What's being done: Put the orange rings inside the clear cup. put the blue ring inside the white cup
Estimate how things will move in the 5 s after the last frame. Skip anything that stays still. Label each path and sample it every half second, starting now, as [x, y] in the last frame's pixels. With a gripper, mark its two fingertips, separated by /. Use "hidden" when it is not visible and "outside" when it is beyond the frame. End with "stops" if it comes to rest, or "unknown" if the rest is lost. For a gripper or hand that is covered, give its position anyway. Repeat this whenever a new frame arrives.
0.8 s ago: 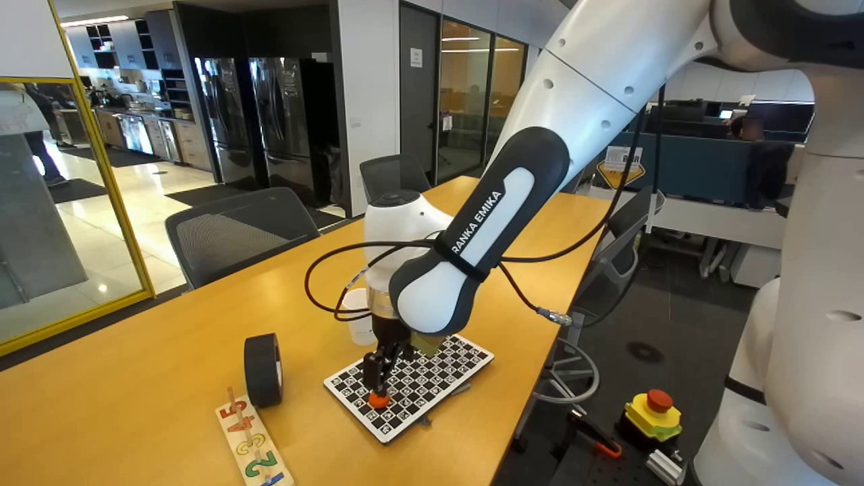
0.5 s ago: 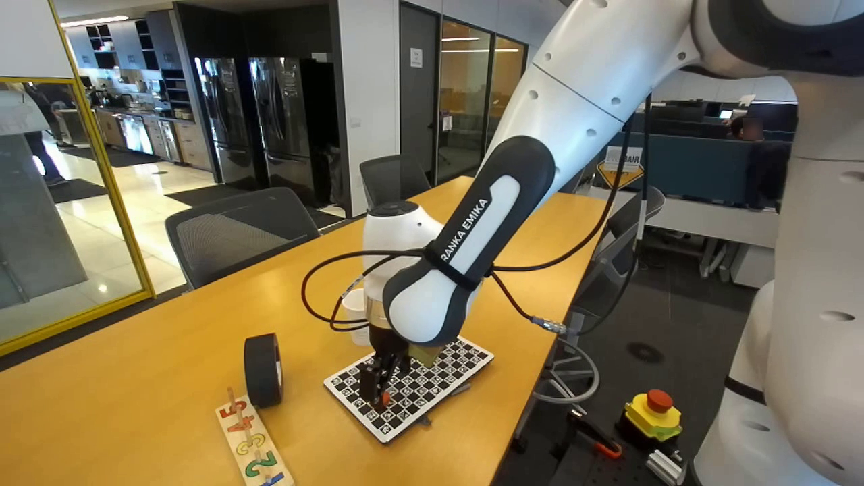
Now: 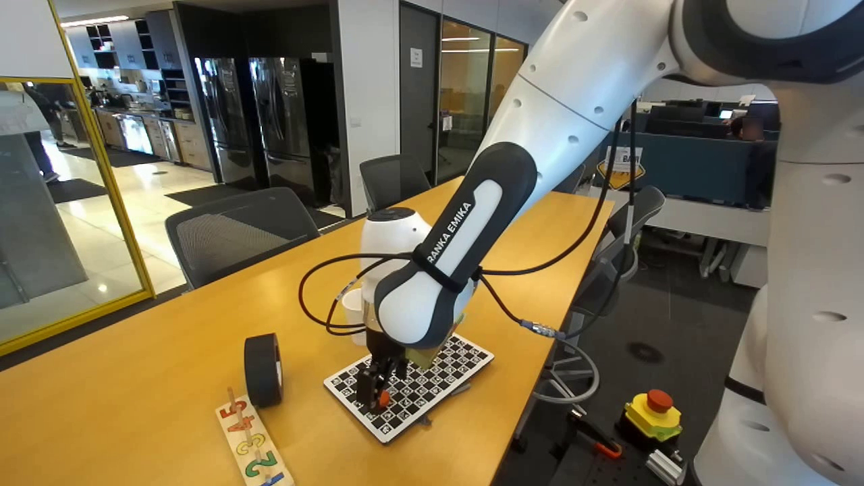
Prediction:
orange ring: [379, 398] [379, 398] [381, 395] [382, 392] [391, 374] [406, 330] [416, 285] [413, 276] [410, 278] [410, 287] [410, 296]
gripper: [399, 379]/[375, 411] [394, 377]/[370, 408] [394, 377]/[369, 408] [387, 386]/[374, 402] [393, 376]/[382, 389] [413, 318]/[403, 329] [419, 282]/[409, 291] [416, 273]/[406, 281] [414, 276]/[404, 283] [419, 270]/[400, 284] [427, 272]/[405, 291]

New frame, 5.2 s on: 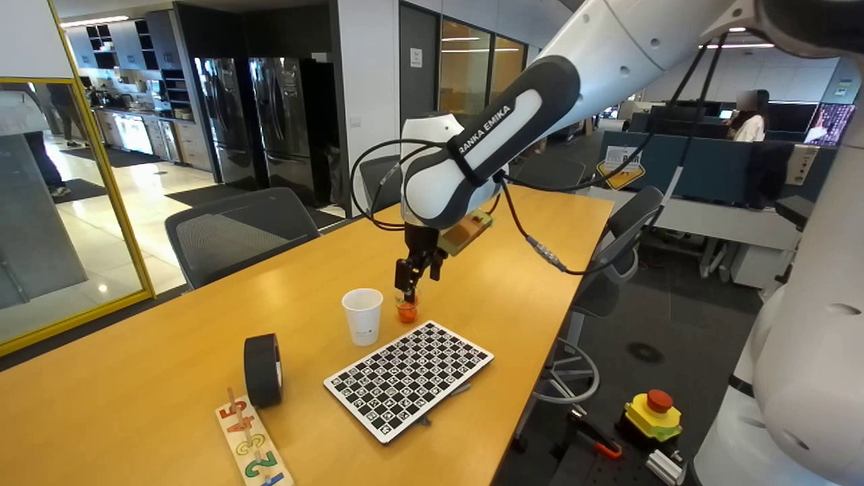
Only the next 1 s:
gripper: [434, 279]/[411, 301] [463, 285]/[441, 313] [512, 252]/[494, 282]

